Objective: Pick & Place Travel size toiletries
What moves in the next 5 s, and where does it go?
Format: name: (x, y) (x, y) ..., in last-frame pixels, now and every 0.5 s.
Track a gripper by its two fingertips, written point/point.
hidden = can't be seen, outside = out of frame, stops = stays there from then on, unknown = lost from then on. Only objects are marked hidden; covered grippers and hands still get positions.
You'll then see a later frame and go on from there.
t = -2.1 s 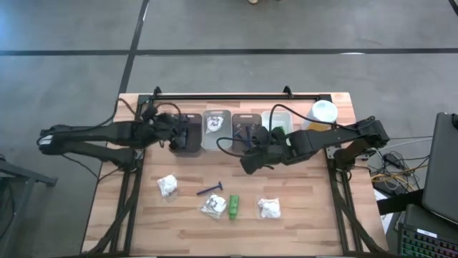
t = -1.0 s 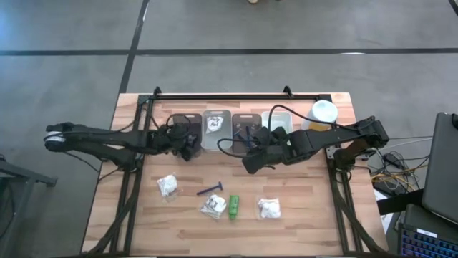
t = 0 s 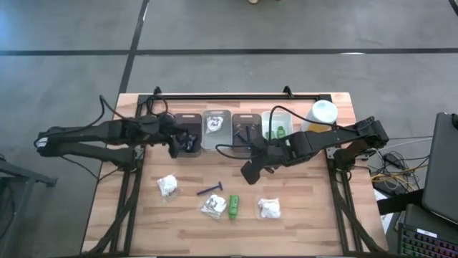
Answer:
blue disposable razor: (211, 189) (211, 189) (211, 189) (211, 189) (211, 189) (211, 189) (211, 189) (211, 189) (212, 183) (214, 171) hidden
white plastic packet with black print: (214, 206) (214, 206) (214, 206) (214, 206) (214, 206) (214, 206) (214, 206) (214, 205) (213, 197) (213, 183) (212, 188)
robot's left gripper: (186, 129)/(191, 136) (185, 138)/(188, 145) (185, 144)/(187, 149) (190, 156)/(194, 160) (196, 185)/(199, 192) (201, 187)/(204, 197) (207, 189)/(209, 198) (208, 188)/(210, 192) (212, 189)/(212, 190) (209, 175)/(210, 177) (208, 181)/(208, 183)
robot's right gripper: (244, 168)/(255, 158) (238, 163)/(248, 155) (235, 168)/(246, 159) (246, 172)/(254, 158) (251, 174)/(257, 158) (252, 167)/(257, 153) (252, 165)/(258, 149) (253, 163)/(258, 149) (253, 162)/(258, 149) (256, 156)/(261, 145) (256, 163)/(261, 152)

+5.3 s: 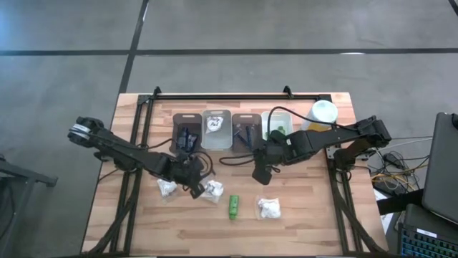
blue disposable razor: hidden hidden hidden hidden hidden (212, 143) (213, 142) (214, 141) (216, 143) (218, 144) (226, 141)
robot's left gripper: (202, 177)/(203, 179) (205, 177)/(206, 178) (198, 177)/(203, 184) (198, 178)/(202, 183) (196, 180)/(197, 181) (205, 166)/(206, 167) (208, 143)/(208, 144) (213, 144)/(213, 145) (218, 149)/(218, 150) (219, 148)/(219, 150) (217, 144)/(219, 151)
robot's right gripper: (256, 164)/(261, 153) (255, 164)/(261, 153) (255, 164)/(261, 153) (256, 164)/(261, 153) (257, 164)/(261, 153) (251, 166)/(256, 155) (229, 157)/(232, 145) (218, 152)/(219, 142) (216, 151)/(217, 141) (217, 148)/(217, 146) (220, 142)/(221, 141)

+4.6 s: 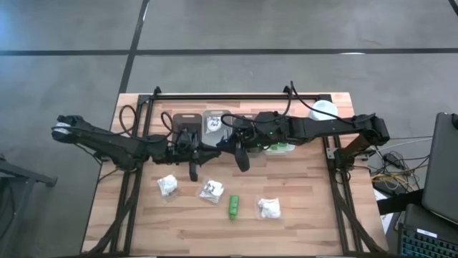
blue disposable razor: (218, 145) (228, 140) (245, 135) (244, 137) stops
robot's left gripper: (219, 147)/(219, 149) (215, 144)/(218, 151) (196, 145)/(201, 152) (189, 144)/(194, 151) (182, 153)/(186, 161) (173, 166)/(176, 174) (171, 174)/(174, 181) (171, 174)/(173, 182) (169, 170)/(171, 179) stops
robot's right gripper: (217, 148)/(217, 146) (224, 137)/(224, 136) (243, 129)/(244, 128) (243, 137)/(246, 137) (238, 145)/(246, 142) (239, 161)/(247, 153) (247, 175)/(256, 170) (235, 190)/(246, 187) (228, 203)/(241, 202) stops

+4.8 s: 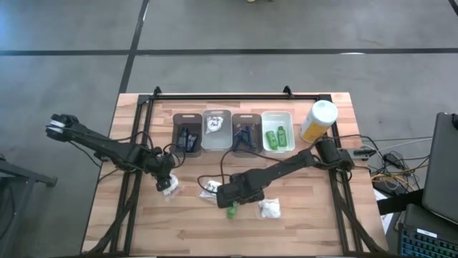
green tube: (233, 207) (231, 209) (238, 201) (250, 177) (273, 139) (276, 135) (276, 132) stops
robot's left gripper: (170, 170)/(172, 178) (169, 169)/(172, 178) (170, 169)/(172, 178) (172, 167)/(174, 176) (173, 164)/(177, 172) (173, 167)/(178, 173) (171, 176)/(173, 184) (184, 179)/(180, 189) (186, 184)/(181, 193) (188, 182)/(184, 191) (186, 177)/(182, 186)
robot's right gripper: (230, 204)/(241, 202) (225, 209)/(239, 208) (234, 207)/(241, 206) (244, 184)/(248, 183) (272, 133)/(276, 133) (271, 130)/(280, 128) (266, 131)/(278, 126) (258, 138)/(271, 131) (258, 141)/(271, 134) (258, 142)/(270, 134) (258, 145)/(270, 137)

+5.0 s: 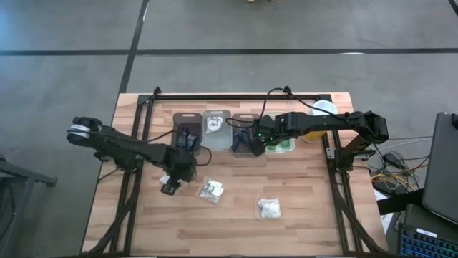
white plastic packet: (171, 181) (170, 181) (180, 171) (202, 137) (213, 120) (221, 120) (218, 124) (216, 127) stops
robot's left gripper: (186, 177)/(182, 186) (181, 181)/(180, 184) (190, 169)/(190, 169) (203, 121)/(203, 121) (208, 110)/(208, 110) (220, 110)/(220, 110) (215, 117)/(217, 117) (210, 115)/(215, 118) (205, 149)/(205, 154) (199, 169)/(198, 175) (193, 176)/(191, 181)
robot's right gripper: (258, 145)/(270, 137) (258, 144)/(270, 136) (256, 143)/(268, 136) (251, 139)/(261, 133) (254, 127)/(266, 122) (254, 130)/(268, 125) (259, 129)/(272, 124) (259, 132)/(271, 126) (257, 143)/(267, 137) (245, 164)/(255, 158) (222, 187)/(231, 180)

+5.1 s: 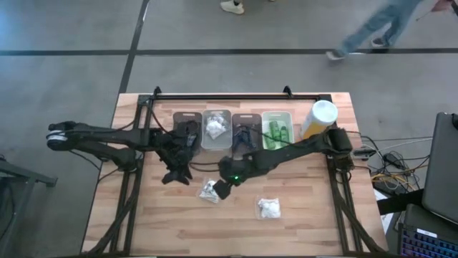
white plastic packet with black print: (212, 191) (212, 191) (212, 191) (212, 191) (212, 191) (212, 189) (211, 182) (211, 176) (213, 159) (215, 142) (216, 132)
robot's left gripper: (192, 178)/(190, 183) (187, 192)/(187, 197) (191, 192)/(193, 197) (189, 186)/(191, 190) (185, 193)/(186, 198) (180, 195)/(181, 200) (179, 196)/(180, 201) (180, 191)/(181, 197) (182, 164)/(183, 169) stops
robot's right gripper: (219, 189)/(227, 181) (211, 189)/(218, 177) (211, 190)/(218, 178) (207, 187)/(214, 175) (208, 190)/(214, 179) (208, 193)/(212, 184) (211, 190)/(212, 188) (211, 171)/(211, 170) (216, 124)/(216, 124) (215, 126)/(219, 124) (220, 140)/(228, 130)

